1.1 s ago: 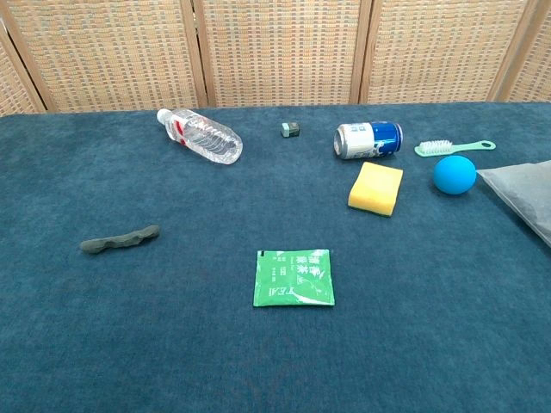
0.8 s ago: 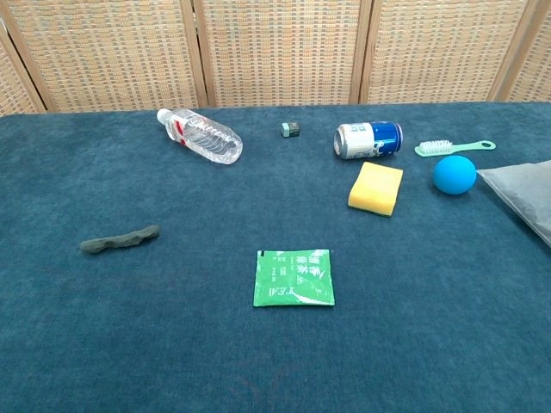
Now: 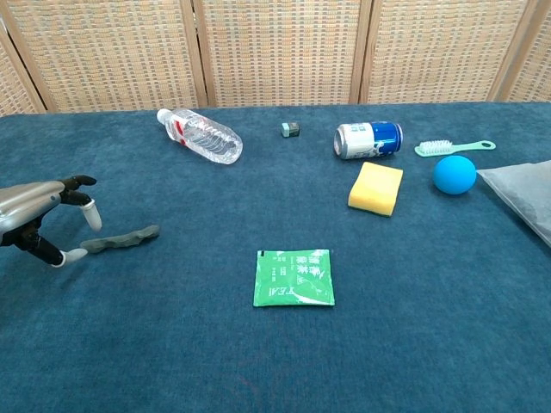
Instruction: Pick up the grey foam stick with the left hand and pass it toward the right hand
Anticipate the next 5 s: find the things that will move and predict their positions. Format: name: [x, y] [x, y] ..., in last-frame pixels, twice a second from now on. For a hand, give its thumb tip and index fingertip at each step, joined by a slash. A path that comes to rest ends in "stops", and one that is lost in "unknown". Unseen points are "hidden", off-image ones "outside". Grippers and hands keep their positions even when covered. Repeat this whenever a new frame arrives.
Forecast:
grey foam stick: [121, 240] [121, 240] [123, 239] [125, 239] [125, 233] [140, 202] [177, 145] [298, 108] [349, 121] [372, 122] [378, 122]
left robot hand: [85, 251]/[97, 228] [92, 251]/[101, 235] [98, 250]/[105, 236] [102, 249]/[107, 237] [103, 244]/[108, 232] [117, 217]/[123, 203] [156, 174]/[161, 155] [271, 141]/[277, 124] [319, 150]/[324, 133] [339, 152]/[343, 136] [346, 151]/[350, 134]
right robot hand: outside outside outside outside outside outside outside [549, 112]/[506, 60] [456, 114]/[422, 54] [414, 118]/[388, 76] [405, 114]/[385, 83]

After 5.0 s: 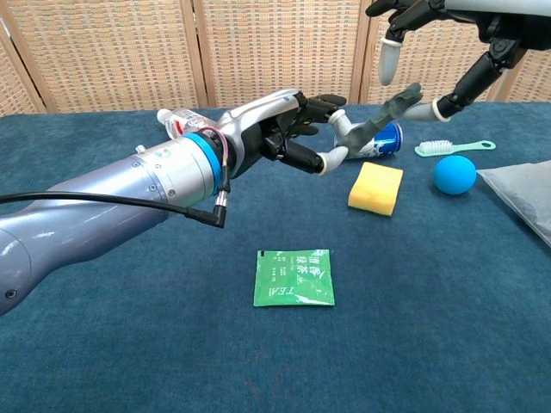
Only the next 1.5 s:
right robot hand: [405, 114]/[385, 83] [400, 108]/[393, 91] [399, 105]/[392, 95] [394, 106]/[387, 98]

